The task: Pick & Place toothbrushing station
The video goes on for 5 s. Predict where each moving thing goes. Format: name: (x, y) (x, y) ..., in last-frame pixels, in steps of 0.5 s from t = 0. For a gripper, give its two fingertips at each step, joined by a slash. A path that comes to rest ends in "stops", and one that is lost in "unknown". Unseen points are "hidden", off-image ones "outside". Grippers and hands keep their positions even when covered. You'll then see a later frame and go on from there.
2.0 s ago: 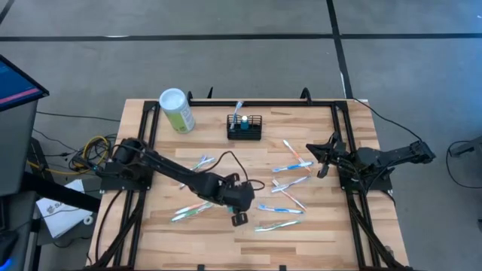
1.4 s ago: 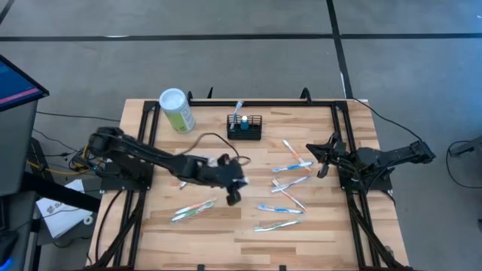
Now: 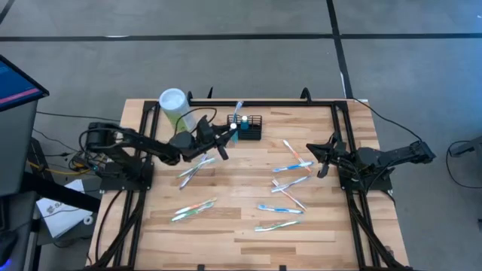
small teal bottle with white cap: (234, 133) (243, 126) (243, 120) (246, 121) (246, 122) (246, 123) (246, 124) stops
robot's left gripper: (234, 125)/(236, 128) (242, 119)/(244, 122) (242, 113)/(245, 116) (245, 114)/(247, 116) (245, 116)/(248, 118) (245, 117)/(248, 120) (245, 119)/(248, 122) (244, 119)/(248, 122) (244, 119)/(248, 123) (245, 120)/(249, 124) (248, 117)/(251, 121)

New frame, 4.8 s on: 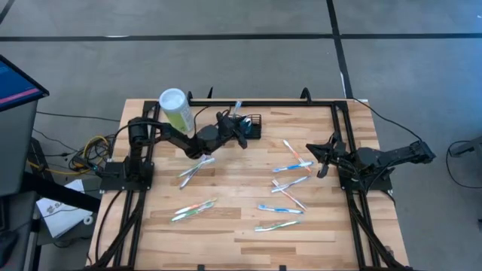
orange and white toothbrush: (297, 156) (297, 156) (297, 156) (297, 156) (297, 156) (297, 156) (294, 154) (288, 146) (277, 126) (265, 104) (257, 97)
blue and white toothbrush: (292, 167) (292, 167) (292, 167) (292, 167) (292, 167) (292, 167) (291, 166) (285, 167) (276, 171) stops
robot's left gripper: (246, 117)/(250, 121) (251, 123)/(254, 127) (254, 139)/(257, 144) stops
robot's right gripper: (306, 145)/(306, 145) (305, 152)/(305, 152) (299, 150)/(299, 150) (295, 149)/(296, 147) (289, 150)/(294, 144) (288, 149)/(293, 144) (287, 146)/(288, 146) (278, 142)/(278, 142) (267, 115)/(267, 115) (259, 98)/(260, 98) (253, 92)/(253, 92)

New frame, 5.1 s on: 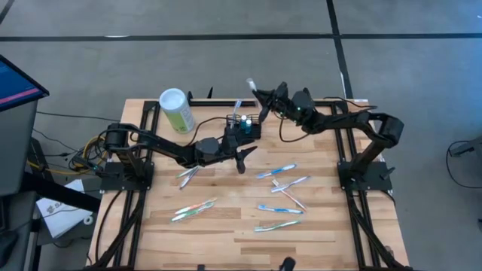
orange and white toothbrush: (256, 96) (258, 93) (258, 97) (255, 100) (253, 105) (251, 110) (251, 112) stops
robot's right gripper: (253, 91)/(253, 91) (255, 87)/(255, 87) (257, 88)/(257, 88) (253, 93)/(253, 93) (250, 99)/(250, 98) (248, 104)/(248, 104) (247, 106)/(247, 105) (247, 105)/(249, 102) (247, 104)/(251, 98) (248, 104)/(251, 98) (261, 124)/(262, 118)

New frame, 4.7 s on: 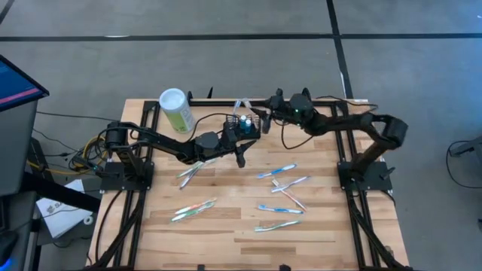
blue and white toothbrush: (276, 171) (276, 171) (276, 171) (276, 171) (276, 171) (276, 172) (276, 171) (274, 169) (271, 164) (270, 157) (268, 150)
robot's right gripper: (251, 108)/(254, 103) (266, 137)/(267, 131) (273, 166)/(272, 160) (275, 177)/(274, 171) (266, 177)/(266, 171) (266, 178)/(266, 171) (266, 174)/(265, 173) (262, 171)/(262, 171) (263, 166)/(263, 166) (264, 164)/(264, 164) (262, 149)/(262, 149)

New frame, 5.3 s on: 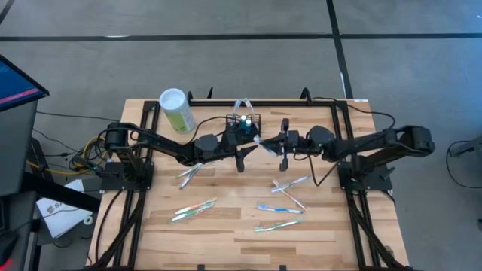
blue and white toothbrush: (266, 147) (263, 145) (260, 144) (260, 144) (259, 144) (237, 130) (226, 121) (224, 117) (227, 121) (230, 124) (230, 125)
robot's left gripper: (256, 140)/(258, 145) (258, 141)/(259, 146) (258, 141)/(259, 146) (259, 142)/(259, 143) (259, 142)/(259, 143) (233, 127)/(234, 127) (224, 118)/(224, 118) (222, 115)/(222, 115) (230, 120)/(230, 121) (230, 122)/(231, 123) (227, 119)/(230, 122)
robot's right gripper: (259, 142)/(259, 142) (254, 140)/(254, 140) (254, 139)/(254, 139) (254, 140)/(254, 140) (254, 140)/(254, 137) (254, 139)/(255, 132) (253, 142)/(254, 136) stops

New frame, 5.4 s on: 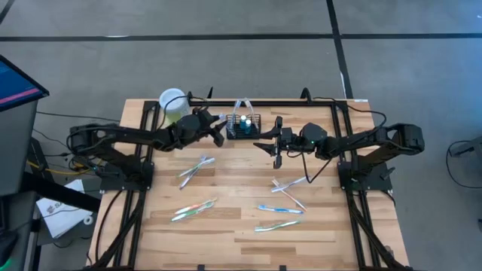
green and white toothbrush: (196, 168) (196, 168) (195, 167) (194, 166) (195, 167) (195, 168) (196, 167) (207, 157) (222, 147) (233, 145) (243, 145)
robot's left gripper: (222, 116)/(227, 121) (215, 137)/(218, 142) (207, 156)/(210, 161) (204, 161)/(207, 166) (205, 160)/(207, 165) (205, 161)/(206, 164) (206, 161)/(206, 161) (215, 148)/(215, 148) (226, 138)/(226, 138) (237, 135)/(237, 135) (252, 137)/(252, 137)

